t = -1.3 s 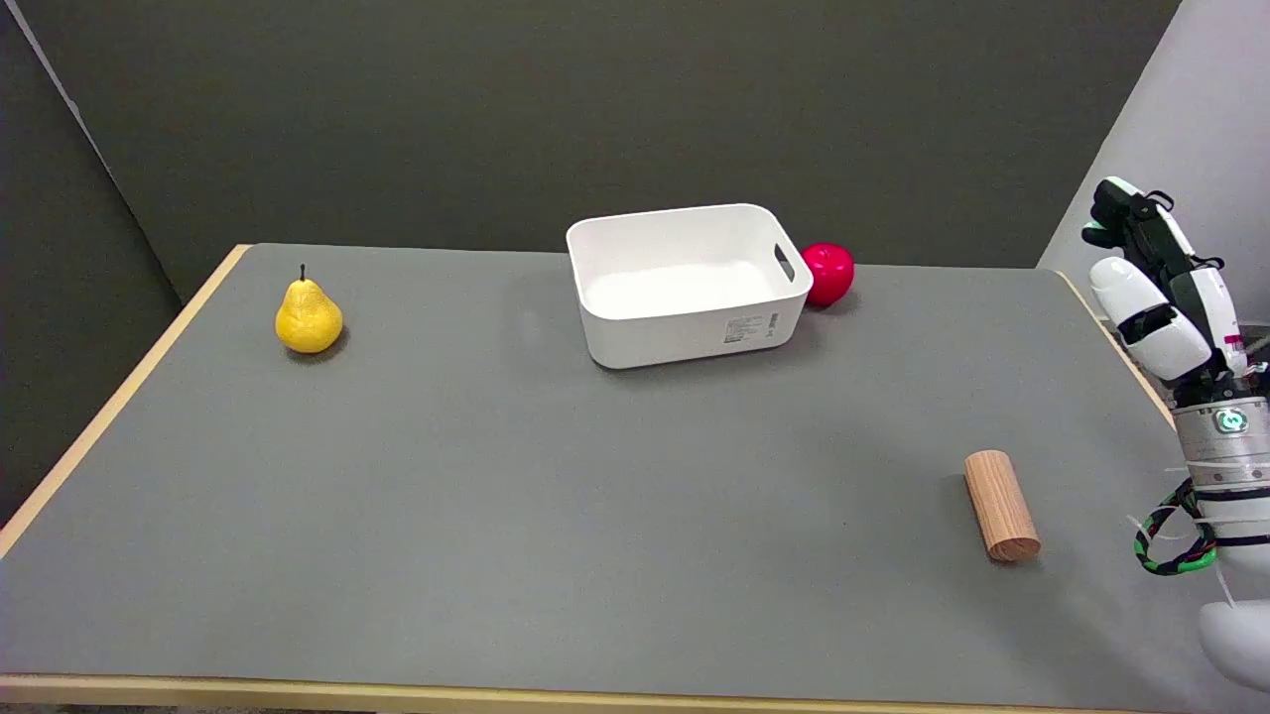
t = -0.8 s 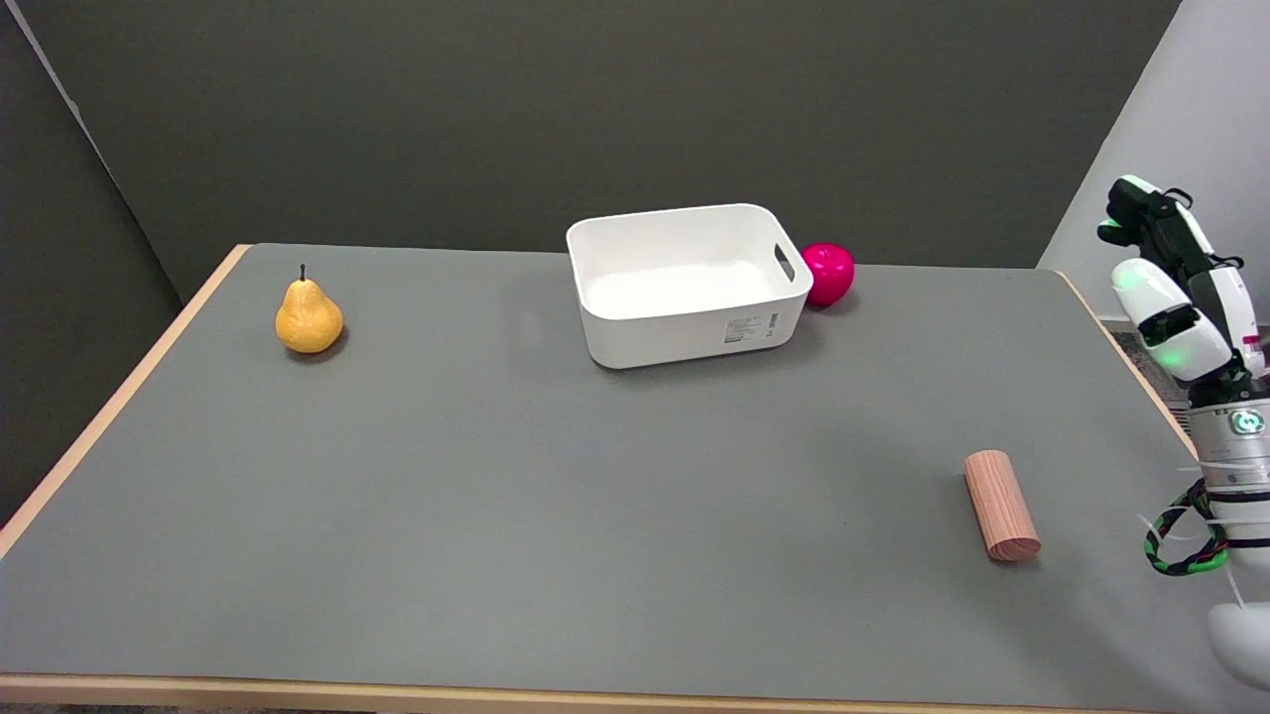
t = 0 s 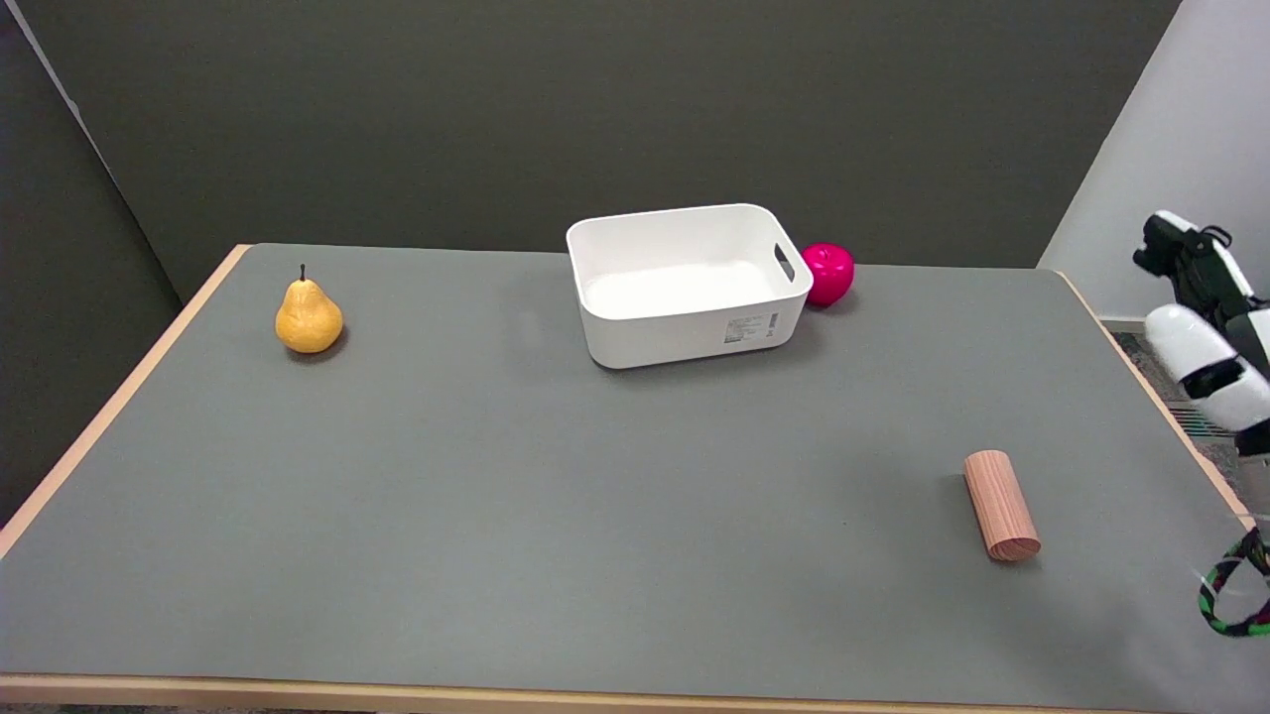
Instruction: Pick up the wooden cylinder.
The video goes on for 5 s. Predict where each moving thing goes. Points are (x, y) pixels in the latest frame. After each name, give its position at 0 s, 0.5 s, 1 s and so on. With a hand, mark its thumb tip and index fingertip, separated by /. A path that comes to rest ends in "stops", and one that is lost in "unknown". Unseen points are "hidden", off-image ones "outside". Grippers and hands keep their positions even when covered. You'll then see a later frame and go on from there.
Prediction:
white five-fingered robot hand: (1157, 317)/(1149, 228) (1103, 393)/(1118, 300) (1056, 456)/(1089, 359) (1035, 463)/(1067, 370) (1015, 470)/(1045, 380) (998, 476)/(1031, 389) (1000, 475)/(1044, 390) (1001, 475)/(1057, 390) (1000, 472)/(1072, 392) (992, 462)/(1095, 399) (978, 481)/(1088, 429)

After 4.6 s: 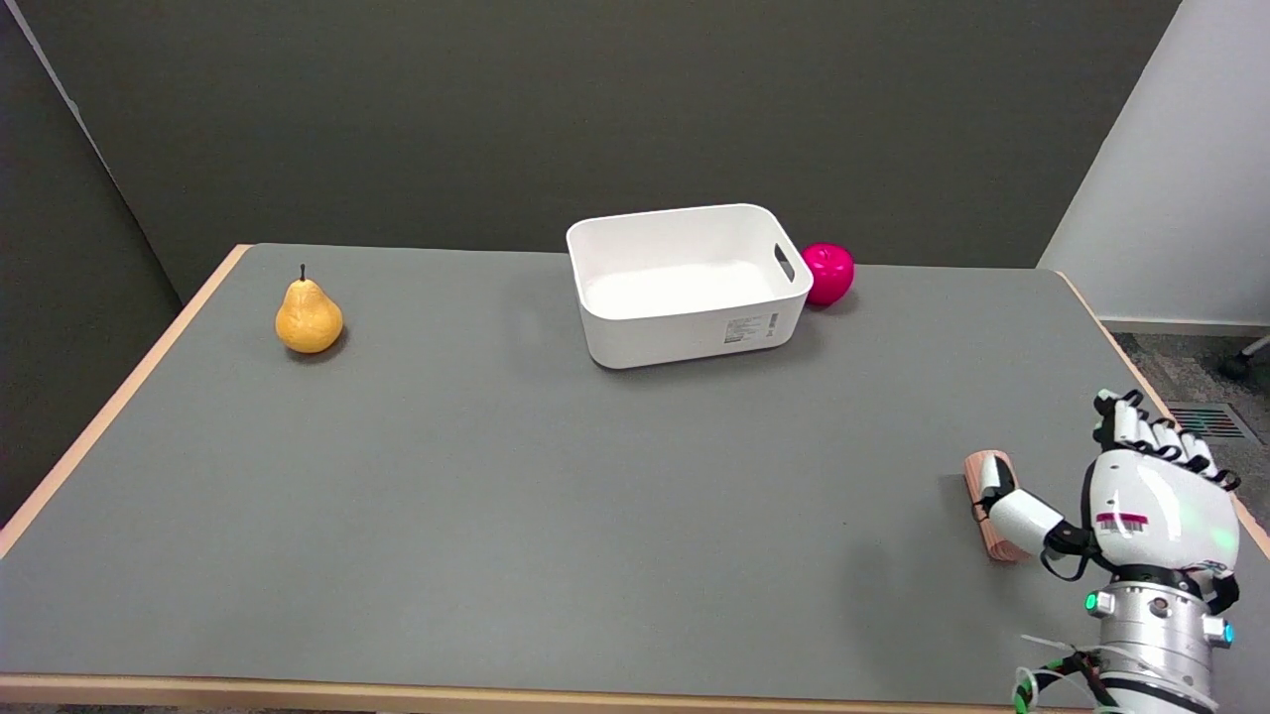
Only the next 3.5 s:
wooden cylinder: (1002, 504) (1002, 504) (1002, 504) (1002, 504) (1001, 490) (999, 456) (997, 421) (996, 401)
white five-fingered robot hand: (990, 460)/(1099, 401) (974, 486)/(1085, 436) (964, 494)/(1072, 444) (966, 496)/(1067, 446) (965, 485)/(1057, 434) (960, 452)/(1041, 404) (955, 420)/(1026, 373) (952, 401)/(1016, 355)

